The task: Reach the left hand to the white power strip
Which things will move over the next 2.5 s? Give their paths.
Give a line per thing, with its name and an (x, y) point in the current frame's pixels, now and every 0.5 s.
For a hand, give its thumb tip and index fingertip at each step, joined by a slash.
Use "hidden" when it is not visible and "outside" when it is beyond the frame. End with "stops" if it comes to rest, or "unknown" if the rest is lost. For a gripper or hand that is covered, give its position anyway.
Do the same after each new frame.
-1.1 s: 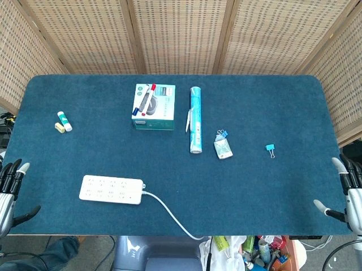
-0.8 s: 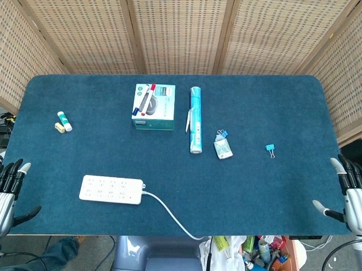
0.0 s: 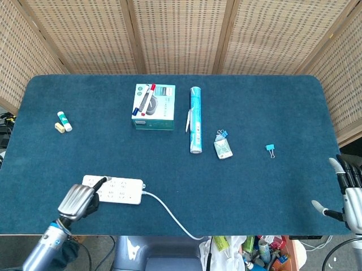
left hand: (96, 195)/(110, 178) (120, 198)/(134, 187) (119, 199)/(132, 189) (120, 200)/(133, 190) (109, 190)/(117, 176) (92, 175)/(95, 156)

